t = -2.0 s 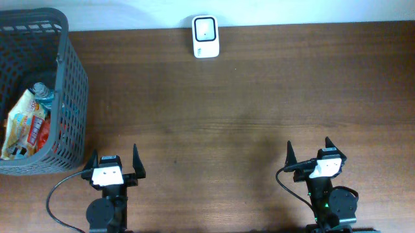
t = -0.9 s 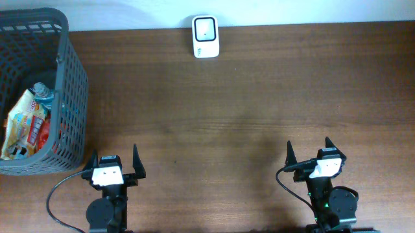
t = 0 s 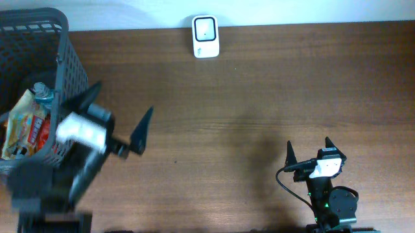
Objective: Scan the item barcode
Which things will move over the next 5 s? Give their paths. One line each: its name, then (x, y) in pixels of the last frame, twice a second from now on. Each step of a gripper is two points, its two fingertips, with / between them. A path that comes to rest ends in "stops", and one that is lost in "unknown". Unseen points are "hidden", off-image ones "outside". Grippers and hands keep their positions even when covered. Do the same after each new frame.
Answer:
teal mouthwash bottle: (45, 100) (45, 100) (45, 100) (45, 100) (45, 100) (43, 96) (55, 70) (150, 32) (226, 70) (256, 83) (274, 85)
robot's left gripper: (101, 79)/(149, 102) (9, 28)/(59, 12) outside/(24, 72) (22, 95)/(47, 78) (36, 96)/(48, 89) (39, 98)/(47, 93) (2, 58)/(11, 51) (118, 8)/(127, 5) (227, 58)/(236, 58) (260, 75)/(269, 77) (234, 40)/(269, 45)

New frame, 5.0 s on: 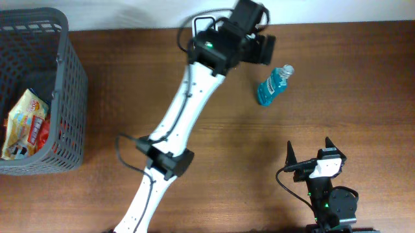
teal mouthwash bottle: (274, 85) (292, 91) stops
pale yellow snack bag: (24, 126) (24, 126) (24, 126) (24, 126) (4, 61) (175, 49) (192, 70) (209, 92) (226, 113) (228, 110) (233, 108)
robot's left gripper: (234, 40)/(269, 45) (46, 11)/outside outside/(18, 81) (12, 123)/(37, 112) outside (175, 35)/(175, 35) (240, 84)/(240, 84) (202, 95)/(202, 95) (218, 87)/(233, 86) (223, 117)/(223, 117) (248, 114)/(248, 114)

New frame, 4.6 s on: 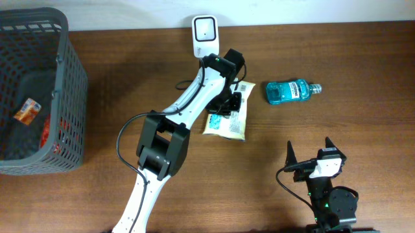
pale yellow snack bag: (229, 109) (234, 108) (239, 107) (241, 106) (242, 105) (243, 104) (247, 104) stops
robot's left gripper: (230, 115)/(230, 115) (241, 103)/(241, 103) (233, 94)/(233, 94) (217, 103)/(217, 103) (260, 123)/(260, 123) (218, 107)/(218, 107) (229, 117)/(229, 117) (225, 94)/(225, 94) (210, 82)/(211, 82) outside/(33, 11) (12, 101)/(42, 85)

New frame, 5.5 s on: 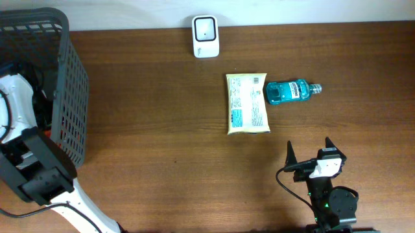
red snack packet: (53, 134) (55, 133) (42, 105) (61, 55) (198, 65) (220, 105) (223, 109) (224, 111) stops
robot's left gripper: (43, 139)/(66, 128) (45, 136)/(59, 128) (48, 123)/(50, 122) (9, 36)/(11, 34) (195, 67)/(197, 67) (217, 104)/(239, 99) (215, 82)/(215, 82) (224, 98)/(224, 98) (231, 112)/(231, 112) (234, 97)/(234, 97) (224, 108)/(224, 108)

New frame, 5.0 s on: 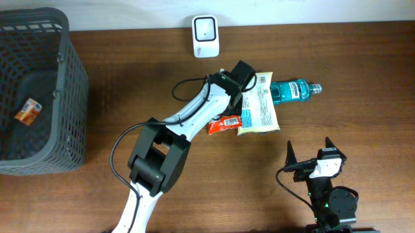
black and red packet: hidden hidden hidden (62, 135) (62, 135) (62, 135) (56, 128) (70, 116) (131, 112) (192, 107) (194, 111)
robot's left gripper: (225, 107)/(225, 107) (203, 76)/(206, 76) outside/(19, 52) (20, 119)/(48, 102) (37, 141)/(62, 128) (48, 139)/(65, 131) (54, 135)/(58, 133) (27, 80)/(29, 79) (100, 22)/(103, 21) (197, 89)/(198, 89) (183, 94)/(207, 91)

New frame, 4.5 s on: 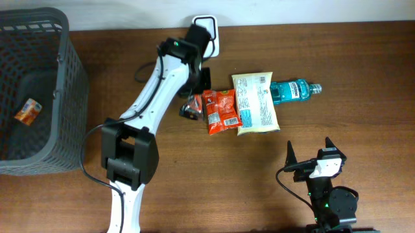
small orange pack: (28, 111) hidden hidden (28, 111) hidden hidden hidden hidden hidden (237, 102) (237, 102)
robot's left gripper: (197, 89)/(198, 89) (183, 94)/(207, 91) outside/(19, 32) (8, 93)/(39, 90) (18, 105)/(44, 109) (24, 112)/(27, 111) (92, 19)/(95, 17) (237, 96)/(243, 96) (177, 88)/(212, 82) (110, 104)/(149, 93) (110, 104)/(148, 93)
robot's right gripper: (290, 142)/(325, 138) (290, 142)/(325, 138) (290, 142)/(325, 138) (290, 142)/(325, 138) (291, 142)/(325, 138) (291, 142)/(325, 138) (290, 142)/(325, 138) (291, 142)/(325, 138) (291, 142)/(325, 138) (291, 142)/(325, 138) (262, 188)/(286, 151)

